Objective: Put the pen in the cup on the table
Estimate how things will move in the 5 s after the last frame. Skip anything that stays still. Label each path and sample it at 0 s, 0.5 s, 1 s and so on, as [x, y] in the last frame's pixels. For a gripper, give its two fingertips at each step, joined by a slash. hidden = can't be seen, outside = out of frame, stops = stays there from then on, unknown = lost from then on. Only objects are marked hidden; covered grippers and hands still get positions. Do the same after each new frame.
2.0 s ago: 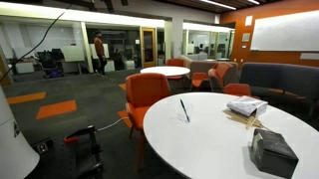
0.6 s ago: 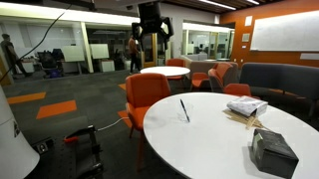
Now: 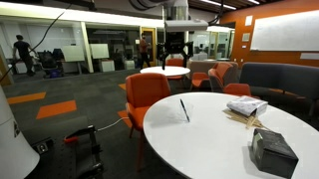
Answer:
gripper: [184, 68]/[165, 70] [185, 80]/[170, 82] [186, 80]/[170, 83] [189, 91]/[177, 95] [190, 95]/[181, 98] [189, 100]/[182, 102] [187, 103]/[183, 104] [187, 106]/[182, 108] [189, 105]/[185, 107] stops

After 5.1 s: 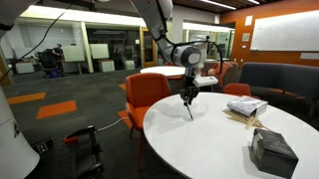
dark blue pen: [188, 109] [188, 109] [189, 109] [189, 109] [189, 109] [189, 109] [190, 108] [192, 102] [190, 94] [185, 92] [176, 105]
gripper: [189, 105]/[186, 105] [189, 104]/[187, 104] [191, 103]/[188, 104] [190, 106]/[188, 106] [189, 107]/[188, 107] [189, 109]/[188, 109] [188, 109]/[188, 109] [192, 102]/[191, 102] [190, 93]/[190, 93] [184, 91]/[184, 91] [173, 105]/[173, 105]

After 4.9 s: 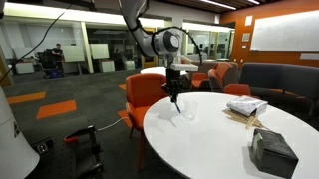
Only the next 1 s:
dark blue pen: [176, 102] [173, 120] [166, 132]
gripper: [175, 102]/[174, 102] [171, 119]/[171, 119] [168, 122]/[163, 123]

